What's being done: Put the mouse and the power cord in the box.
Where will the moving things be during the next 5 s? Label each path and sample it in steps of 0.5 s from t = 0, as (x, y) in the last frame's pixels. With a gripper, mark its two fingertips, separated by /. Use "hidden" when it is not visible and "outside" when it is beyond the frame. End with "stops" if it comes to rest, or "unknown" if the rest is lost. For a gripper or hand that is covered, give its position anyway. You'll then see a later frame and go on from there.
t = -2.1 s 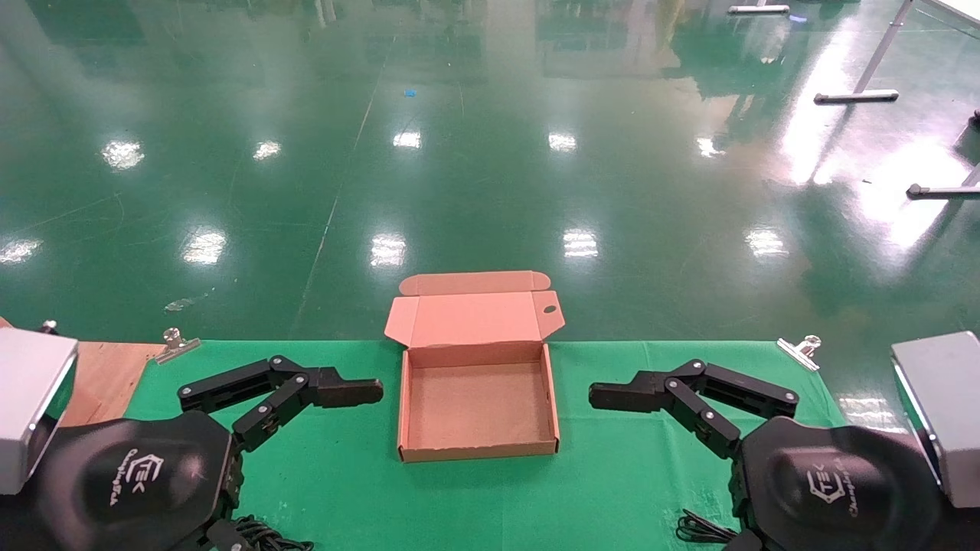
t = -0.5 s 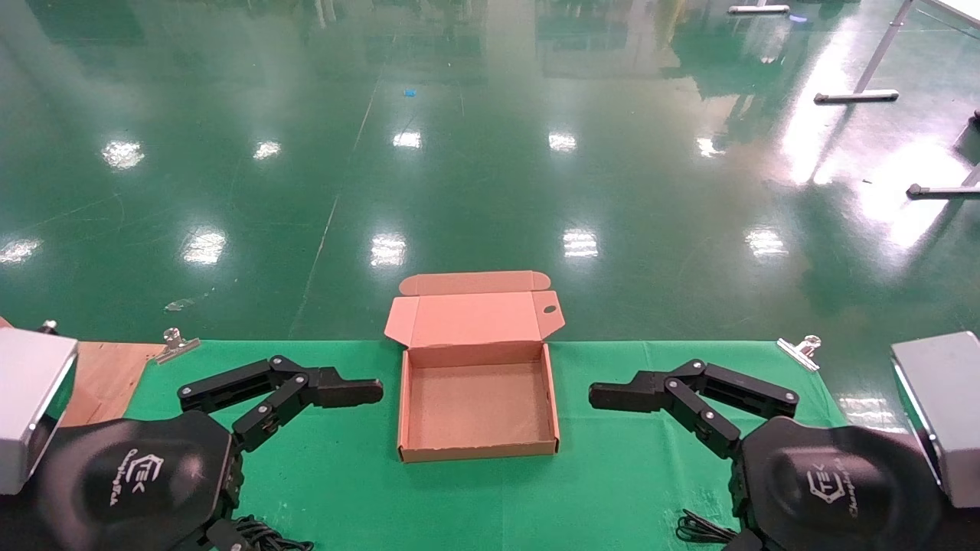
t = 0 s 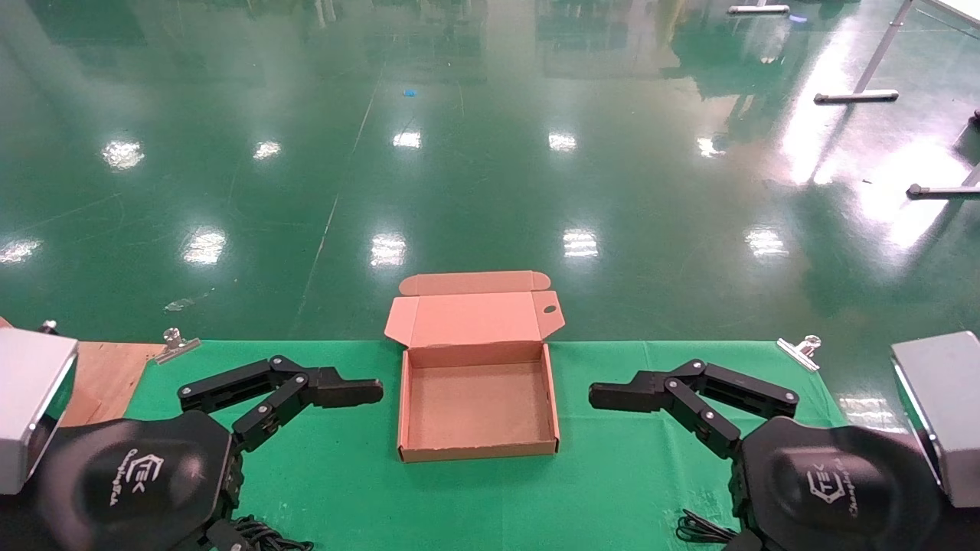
black bundled power cord: (256, 539) (256, 539) (256, 539) (256, 539) (256, 539) (256, 539) (256, 539) (258, 538) (263, 532) (285, 450) (324, 304)
black wired mouse: (839, 545) (839, 545) (839, 545) (839, 545) (839, 545) (839, 545) (839, 545) (839, 545) (837, 537) (762, 471) (627, 361)
robot's left gripper: (362, 549)/(366, 409) (364, 549)/(367, 409) outside/(375, 482) outside/(305, 516) outside/(282, 499) outside/(271, 494) outside/(257, 505) outside/(248, 519) (239, 543)/(246, 527) (249, 458)/(255, 444) (295, 302)/(298, 289)
robot's right gripper: outside/(600, 436) outside/(600, 439) outside/(622, 511) outside/(713, 506) outside/(742, 503) outside/(725, 508) outside/(715, 511) outside/(715, 526) (719, 545)/(715, 532) (689, 418)/(688, 413) (590, 278)/(589, 273)

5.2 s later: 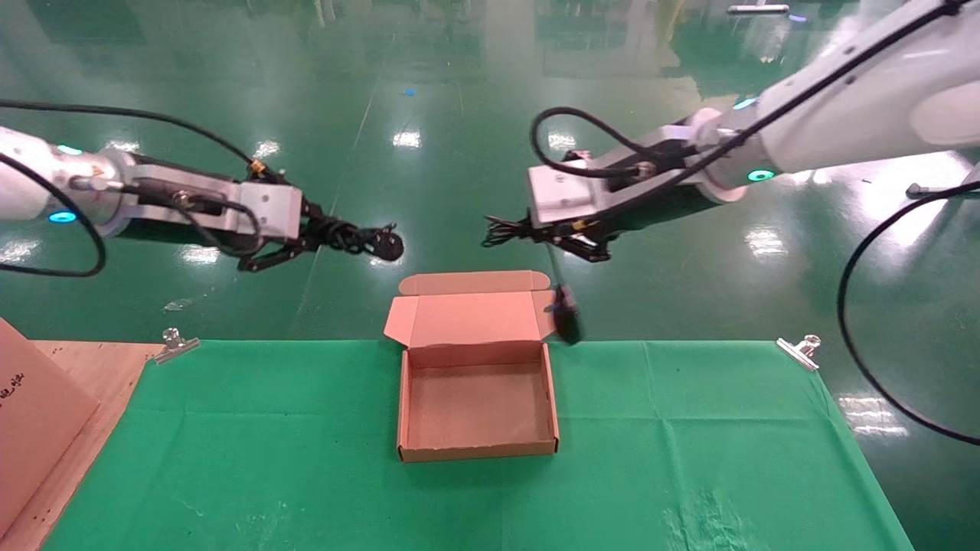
black bundled power cord: (341, 236) (405, 251) (454, 320) (477, 364) (476, 374) (469, 386) stops
black wired mouse: (563, 309) (574, 312) (600, 341) (608, 373) (577, 373) (520, 368) (465, 405) (464, 417) (469, 413) stops
robot's left gripper: (315, 252)/(317, 240) (377, 254)/(377, 242) (443, 331)/(442, 320) (456, 362)/(454, 350) (453, 361)/(450, 340) (376, 340)/(361, 299) (275, 347)/(250, 295) (265, 349)/(239, 296) (264, 349)/(238, 295) (273, 341)/(245, 287) (303, 321)/(270, 264)
robot's right gripper: (544, 255)/(543, 250) (536, 254)/(535, 248) (593, 291)/(592, 286) (612, 319)/(611, 314) (585, 320)/(584, 315) (505, 321)/(504, 316) (433, 376)/(432, 372) (471, 387)/(471, 383) (478, 385)/(477, 379) (477, 408)/(475, 389) (467, 453)/(476, 406)

